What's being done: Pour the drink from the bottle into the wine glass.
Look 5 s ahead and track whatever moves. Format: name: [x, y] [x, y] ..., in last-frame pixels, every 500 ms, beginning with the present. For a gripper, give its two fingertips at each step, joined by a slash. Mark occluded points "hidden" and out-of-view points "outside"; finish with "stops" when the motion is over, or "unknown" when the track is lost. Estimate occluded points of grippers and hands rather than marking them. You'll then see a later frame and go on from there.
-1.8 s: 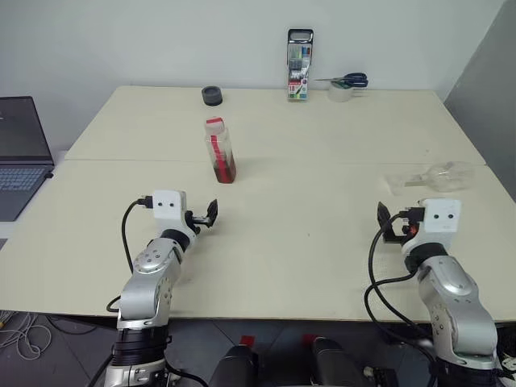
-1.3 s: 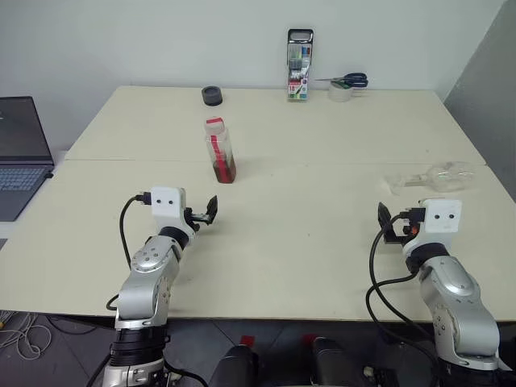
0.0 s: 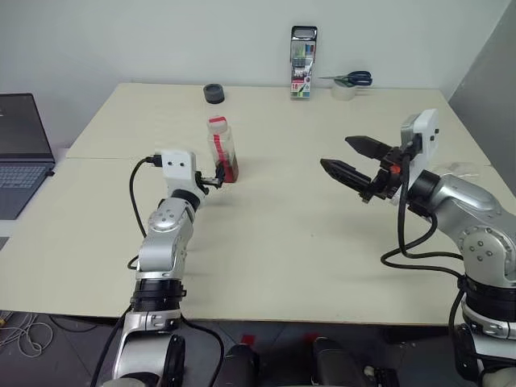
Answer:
clear drink bottle with red tape: [223, 151] [223, 151] [223, 151] [223, 151] [218, 148] [218, 148] [219, 148] [274, 146] [309, 145] [313, 145] [317, 144]
white bottle cap with red tape: [217, 123] [217, 123] [217, 123] [217, 123] [211, 121] [211, 120] [215, 120] [275, 114] [314, 111] [318, 111] [323, 107]
clear wine glass: [435, 177] [435, 177] [435, 177] [435, 177] [435, 174] [434, 173] [433, 173] hidden hidden [425, 168] [422, 168]
left gripper: [184, 160]/[223, 161] [190, 154]/[228, 154] [196, 147]/[233, 146] [211, 142]/[235, 141] [205, 139]/[229, 138] [199, 133]/[236, 132] [206, 132]/[230, 131] [275, 129]/[290, 136] [319, 127]/[330, 140] [323, 128]/[334, 140] [329, 126]/[339, 139]
right gripper: [320, 160]/[345, 138] [321, 157]/[347, 137] [321, 155]/[349, 136] [321, 152]/[349, 135] [320, 152]/[348, 134] [322, 150]/[350, 133] [322, 148]/[352, 132] [306, 128]/[339, 109] [298, 113]/[331, 95] [302, 112]/[327, 99] [308, 111]/[325, 96]

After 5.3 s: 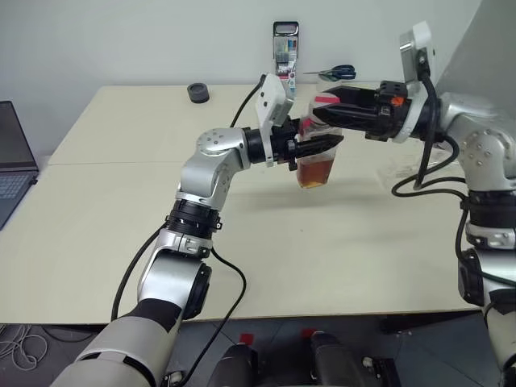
clear drink bottle with red tape: [319, 143] [321, 144] [323, 146] [323, 147] [323, 148] [325, 149] [328, 151] [327, 152] [329, 150] stops
white bottle cap with red tape: [326, 103] [327, 106] [330, 108] [330, 108] [330, 111] [331, 114] [336, 115] [337, 114] [337, 108] [339, 111] [342, 112]
left gripper: [333, 124]/[343, 138] [334, 125]/[343, 139] [336, 128]/[346, 142] [337, 129]/[347, 143] [337, 130]/[347, 144] [338, 132]/[348, 147] [342, 135]/[352, 150] [342, 135]/[352, 150] [345, 133]/[354, 147] stops
right gripper: [313, 111]/[323, 91] [319, 131]/[342, 103] [311, 116]/[338, 92] [311, 112]/[333, 95] [316, 125]/[336, 103] [324, 146]/[347, 114] [314, 127]/[341, 104] [313, 114]/[334, 100] [314, 115]/[327, 95] [311, 119]/[343, 90] [310, 110]/[337, 91]

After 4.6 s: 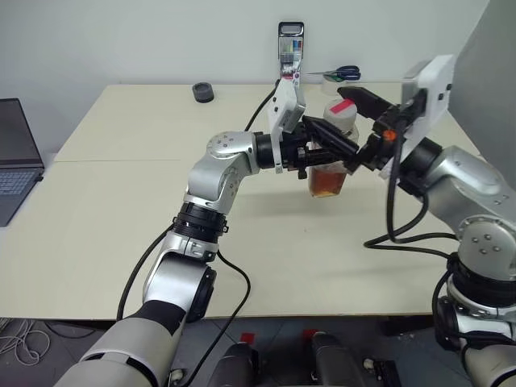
right gripper: [302, 117]/[337, 89] [312, 109]/[336, 91] [318, 114]/[336, 94] [321, 126]/[340, 95] [318, 117]/[350, 88] [322, 114]/[358, 87] [325, 117]/[361, 89] [324, 118]/[359, 90] [321, 113]/[356, 86] [330, 119]/[366, 91] [327, 118]/[361, 91]

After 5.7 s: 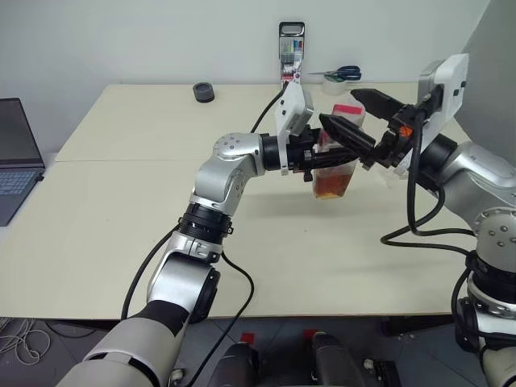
clear drink bottle with red tape: [337, 152] [336, 152] [335, 153] [334, 153] [336, 153] [327, 149] [280, 146] [231, 151] [189, 156] stops
white bottle cap with red tape: [348, 112] [365, 142] [387, 180] [408, 218] [391, 225] stops
left gripper: [354, 135]/[364, 151] [353, 135]/[364, 151] [353, 135]/[364, 151] [352, 135]/[364, 151] [354, 136]/[366, 152] [341, 132]/[354, 145] [283, 128]/[301, 135] [224, 133]/[245, 135] [174, 139]/[199, 137] [164, 151]/[202, 148] [167, 174]/[206, 172]
right gripper: [319, 115]/[351, 91] [343, 141]/[364, 128] [370, 176]/[389, 170] [396, 212]/[414, 211] [382, 212]/[414, 211] [367, 183]/[401, 176] [336, 162]/[363, 142] [314, 158]/[338, 133] [296, 154]/[318, 123] [296, 150]/[319, 120] [303, 157]/[327, 129]

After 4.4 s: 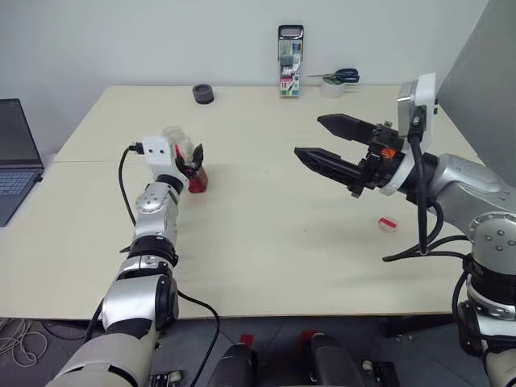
clear wine glass: hidden hidden [428, 172] [426, 172] [422, 171] [421, 170] [421, 169] [416, 164] [393, 138] [369, 126] [365, 151]
left gripper: [164, 146]/[202, 143] [166, 170]/[205, 167] [189, 193]/[222, 199] [242, 195]/[261, 218] [275, 181]/[288, 212] [279, 182]/[289, 215] [277, 181]/[287, 215] [276, 179]/[285, 213] [274, 177]/[284, 211] stops
right gripper: [294, 149]/[317, 119] [302, 156]/[325, 128] [327, 169]/[353, 152] [383, 173]/[402, 180] [414, 158]/[417, 180] [399, 159]/[404, 178] [398, 154]/[402, 171] [398, 153]/[400, 161] [377, 146]/[381, 150] [357, 148]/[363, 148] [354, 171]/[360, 171]

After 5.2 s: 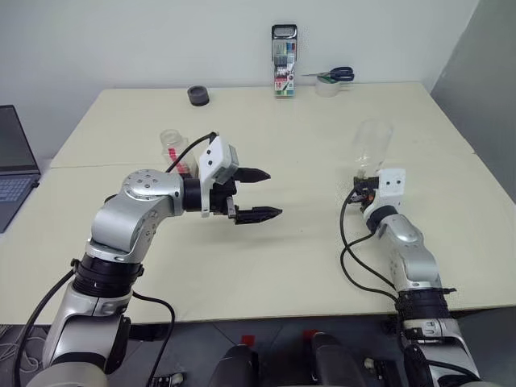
clear drink bottle with red tape: [181, 163] [176, 166] [178, 165] [179, 164] [179, 164] [179, 164] [187, 163] [185, 163] [193, 160] stops
white bottle cap with red tape: hidden hidden hidden [383, 223] [383, 223] [383, 223] [388, 227] hidden [393, 228] stops
clear wine glass: [368, 157] [351, 163] [298, 152] [264, 151] [260, 157] [257, 163] [266, 163] [263, 163] [271, 163] stops
left gripper: [271, 177]/[283, 210] [259, 177]/[273, 210] [213, 173]/[241, 198] [180, 180]/[217, 200] [179, 182]/[216, 202] [178, 183]/[215, 202] [176, 177]/[211, 194] [139, 186]/[185, 189] [157, 178]/[202, 181] [165, 170]/[207, 172] [171, 166]/[210, 167]
right gripper: [356, 177]/[361, 177] [339, 183]/[346, 182] [291, 172]/[297, 171] [260, 171]/[267, 169] [257, 178]/[265, 174] [251, 194]/[264, 186] [260, 202]/[283, 184] [304, 202]/[325, 173] [311, 197]/[332, 168] [317, 189]/[341, 162] [320, 186]/[346, 160]

